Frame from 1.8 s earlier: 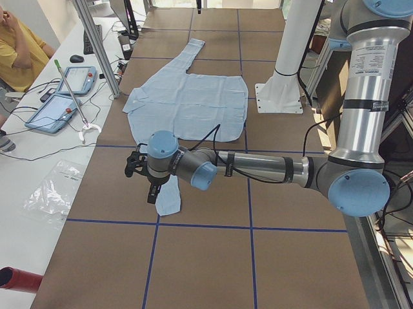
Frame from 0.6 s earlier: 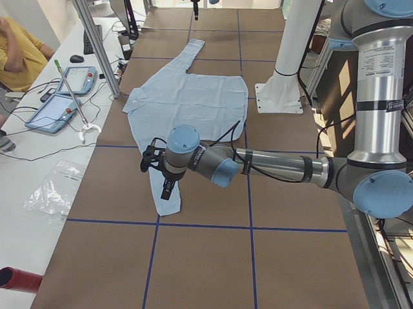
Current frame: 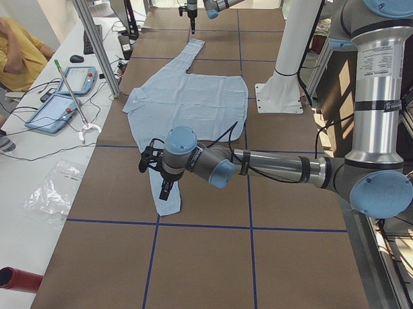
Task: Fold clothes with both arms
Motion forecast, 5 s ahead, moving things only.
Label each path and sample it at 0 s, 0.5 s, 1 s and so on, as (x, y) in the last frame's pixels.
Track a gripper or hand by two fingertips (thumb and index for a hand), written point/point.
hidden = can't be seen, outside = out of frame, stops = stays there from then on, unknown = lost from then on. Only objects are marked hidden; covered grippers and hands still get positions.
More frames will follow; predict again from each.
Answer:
robot's right gripper: (194, 34)/(193, 27) (193, 38)/(193, 32) (193, 40)/(193, 35) (193, 41)/(193, 38) (194, 40)/(194, 40) (190, 41)/(190, 41) (179, 61)/(179, 61) (169, 82)/(169, 82) (168, 96)/(168, 96) (169, 101)/(169, 101) (166, 102)/(173, 99)

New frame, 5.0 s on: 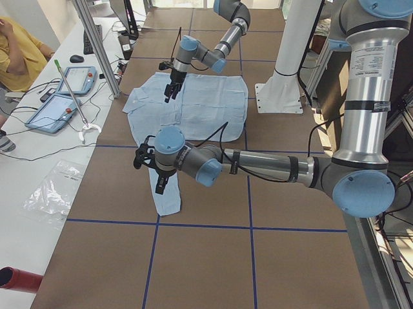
light blue shirt: (183, 117) (183, 117) (183, 117) (183, 117) (183, 117) (183, 117) (183, 117) (183, 116) (184, 114) (185, 110) (187, 107)
hand on the left: (2, 24)/(0, 19) (2, 24)/(0, 19) (2, 24)/(0, 19) (2, 24)/(0, 19) (2, 24)/(1, 20) (29, 34)/(31, 32) (54, 44)/(60, 44) stops
robot's left gripper: (161, 189)/(168, 169) (150, 191)/(154, 172) (159, 210)/(161, 190) (167, 218)/(168, 199) (172, 218)/(173, 200) (176, 217)/(177, 202) (178, 215)/(178, 207) (176, 199)/(176, 199) (167, 153)/(167, 153) (171, 103)/(171, 103) (180, 81)/(180, 81)
robot's right gripper: (167, 102)/(173, 99) (164, 88)/(172, 85) (168, 71)/(175, 68) (172, 62)/(179, 60) (174, 61)/(181, 59) (175, 61)/(182, 59) (175, 61)/(182, 59) (175, 61)/(182, 59) (176, 60)/(183, 58) (177, 57)/(183, 55) (178, 56)/(183, 53)

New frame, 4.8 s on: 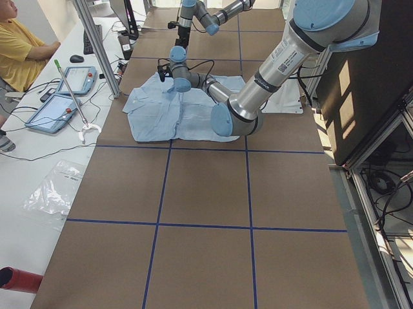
hand on the left: (54, 44)/(60, 44) (54, 43)/(60, 43) (54, 43)/(60, 43) (54, 42)/(60, 42) (53, 42)/(59, 42) (41, 36)/(45, 34) (14, 22)/(14, 18) (8, 18)/(7, 13) stops
robot's left gripper: (176, 85)/(176, 85) (184, 80)/(184, 79) (189, 83)/(187, 71) (195, 95)/(194, 80) (195, 99)/(194, 84) (195, 100)/(194, 85) (195, 100)/(194, 85) (195, 101)/(194, 86) (200, 111)/(198, 97) (221, 139)/(217, 125) (232, 144)/(227, 131)
robot's right gripper: (177, 56)/(183, 53) (178, 55)/(184, 52) (190, 59)/(195, 56) (219, 70)/(225, 66) (235, 78)/(241, 73) (236, 80)/(242, 75) (237, 80)/(241, 77) (238, 78)/(239, 78) stops

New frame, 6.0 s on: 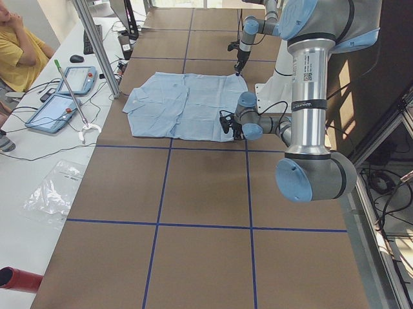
light blue shirt: (187, 107) (186, 105) (184, 102) (178, 103) (171, 105) (166, 103) (165, 104) stops
robot's left gripper: (235, 140)/(233, 136) (237, 132)/(237, 132) (244, 115)/(244, 115) (230, 105)/(230, 105) (185, 102)/(185, 102) (156, 108)/(156, 107) (142, 120)/(142, 120) (136, 125)/(136, 125) (138, 128)/(138, 128) (139, 133)/(139, 133) (139, 135)/(139, 134)
robot's right gripper: (237, 76)/(237, 76) (237, 75)/(237, 75) (238, 66)/(238, 66) (229, 59)/(229, 59) (204, 52)/(204, 52) (181, 49)/(181, 49) (166, 60)/(166, 60) (163, 65)/(163, 65) (162, 67)/(162, 67) (160, 69)/(160, 69) (157, 70)/(162, 68)

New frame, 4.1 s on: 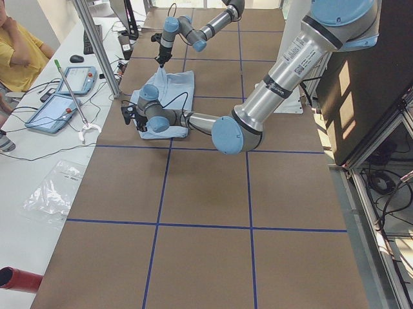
light blue shirt: (164, 106) (164, 106) (163, 106) (163, 106) (163, 106) (163, 106) (163, 106) (167, 104) (188, 95) (208, 90) (222, 87)
robot's left gripper: (138, 129)/(138, 129) (139, 134)/(139, 134) (138, 136)/(138, 135) (137, 138)/(137, 134) (138, 138)/(138, 134) (140, 140)/(139, 136) (140, 141)/(139, 137) (140, 141)/(139, 137) (147, 137)/(146, 132) (160, 123)/(159, 119) (179, 114)/(176, 107)
robot's right gripper: (162, 67)/(162, 67) (160, 69)/(160, 69) (156, 70)/(163, 67) (168, 70)/(176, 67) (186, 71)/(194, 68) (189, 73)/(195, 71) (188, 74)/(193, 72) (193, 71)/(193, 71) (223, 64)/(223, 64) (258, 63)/(258, 63) (259, 64)/(263, 59)

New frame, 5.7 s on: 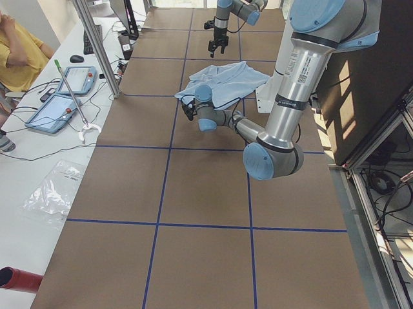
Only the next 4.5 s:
light blue shirt: (223, 86) (223, 86) (222, 87) (220, 88) (211, 92) (202, 96) (199, 97) stops
hand on the left: (5, 20)/(2, 15) (28, 36)/(33, 36) (39, 49)/(44, 50) (48, 60)/(52, 64) stops
robot's left gripper: (203, 118)/(197, 109) (209, 119)/(204, 110) (208, 118)/(204, 112) (195, 118)/(195, 117) (159, 110)/(159, 110) (149, 107)/(147, 101) (159, 115)/(158, 106) (168, 121)/(168, 112) (170, 123)/(169, 114) (170, 124)/(169, 115)
robot's right gripper: (214, 58)/(223, 54) (207, 58)/(217, 55) (206, 59)/(216, 55) (206, 59)/(216, 55) (206, 58)/(215, 55) (204, 63)/(213, 59) (216, 75)/(220, 68) (227, 86)/(223, 77) (230, 89)/(223, 79) (231, 92)/(223, 82)

